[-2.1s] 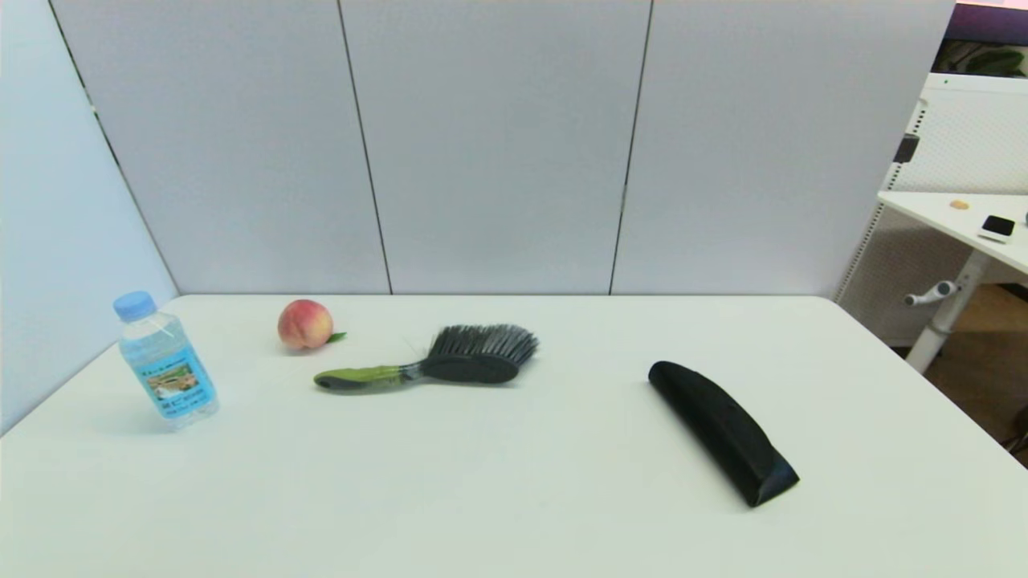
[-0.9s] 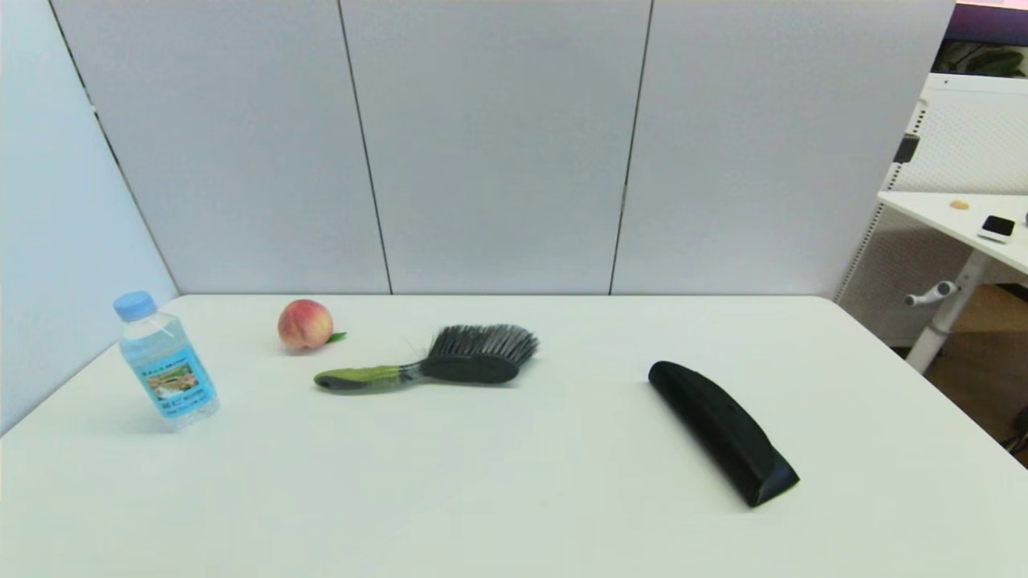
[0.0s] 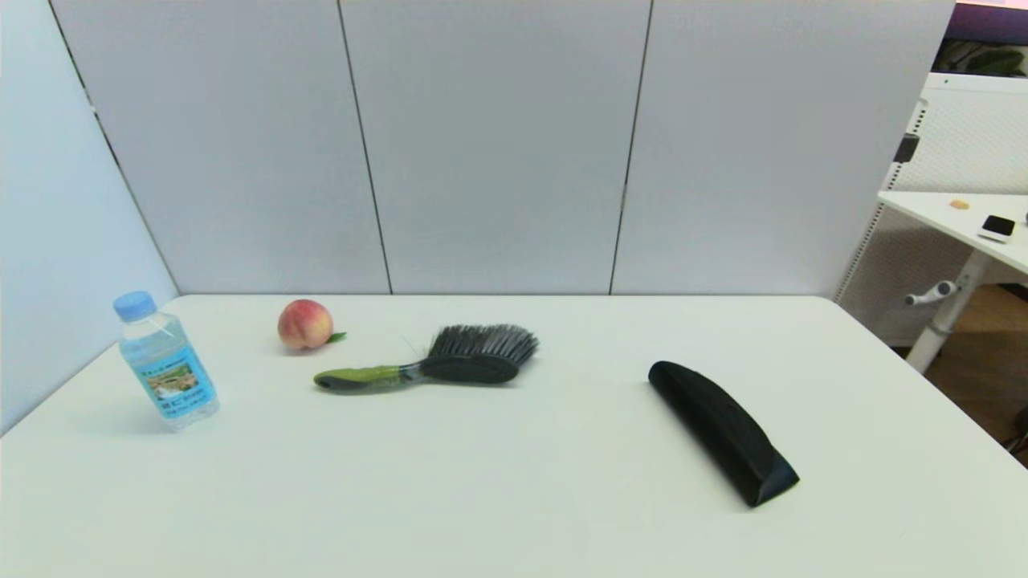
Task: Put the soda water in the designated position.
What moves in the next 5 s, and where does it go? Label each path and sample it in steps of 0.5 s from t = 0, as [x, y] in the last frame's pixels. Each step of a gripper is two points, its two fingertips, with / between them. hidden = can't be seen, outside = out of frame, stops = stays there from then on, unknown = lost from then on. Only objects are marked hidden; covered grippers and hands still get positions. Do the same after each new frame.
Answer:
robot's left gripper: outside [31, 243]/[135, 240] [80, 319]/[167, 331] [106, 338]/[183, 348] [128, 344]/[198, 352] [126, 349]/[196, 356] [125, 340]/[195, 344] [142, 341]/[209, 346] [173, 327]/[235, 335] [176, 323]/[237, 331] [192, 326]/[223, 330]

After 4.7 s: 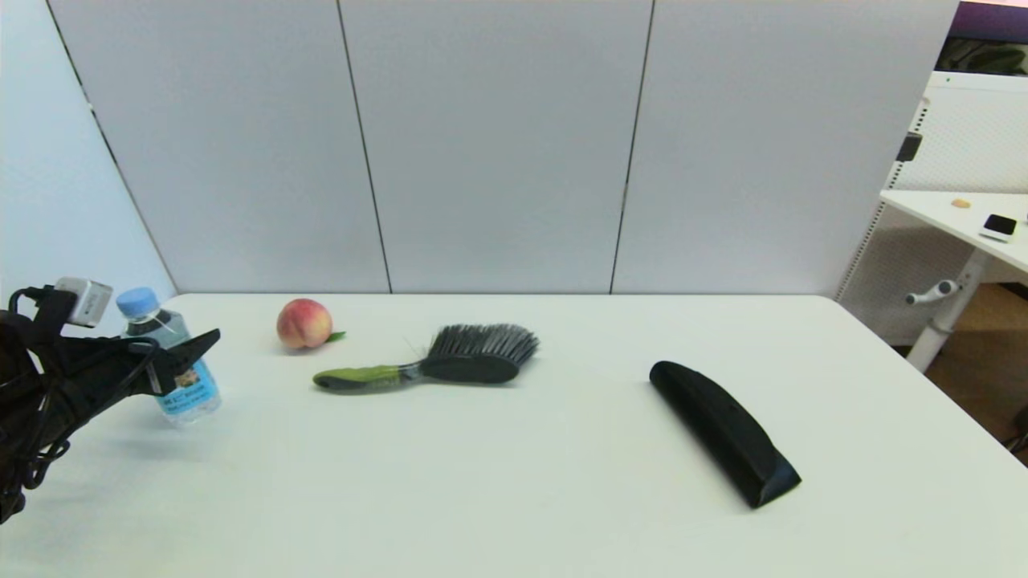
clear soda water bottle with blue cap: [170, 358] [175, 330] [181, 303] [209, 283] [307, 293] [343, 306] [363, 339] [370, 365] [384, 374] [395, 368] [403, 360]
robot's left gripper: [184, 325]/[230, 331] [192, 325]/[221, 329] [178, 291]/[208, 296] [219, 247]/[252, 254] [330, 267]/[368, 275] [353, 285]/[394, 291] [366, 312]/[405, 321] [372, 338]/[409, 348] [385, 349]/[421, 360] [394, 346]/[429, 356] [402, 338]/[436, 347]

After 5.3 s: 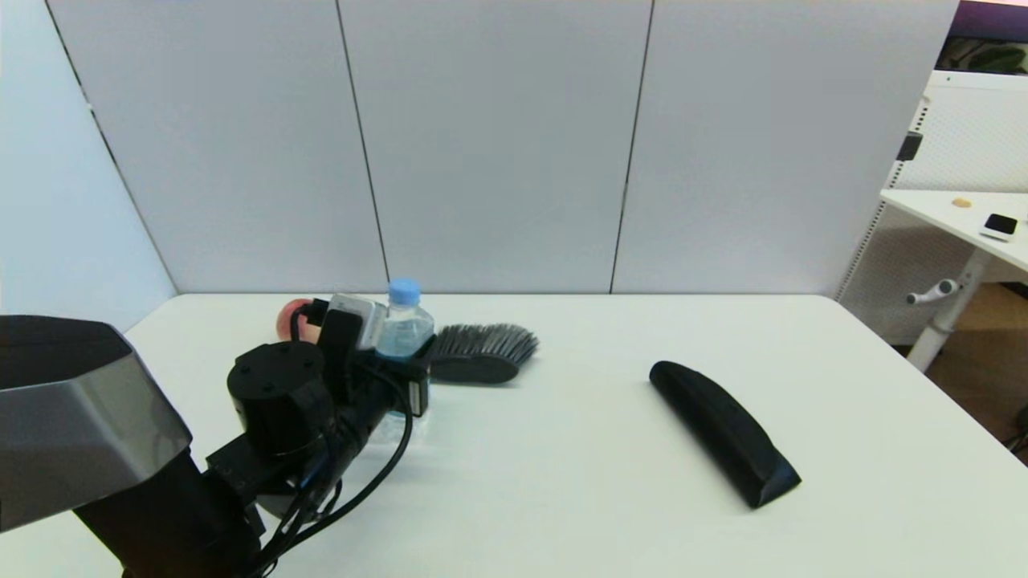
robot's left gripper: [404, 330]/[439, 339] [406, 328]/[443, 337] [395, 326]/[455, 341] [382, 313]/[453, 331] [291, 264]/[384, 279] [86, 333]/[207, 347] outside/[82, 511] outside outside stops

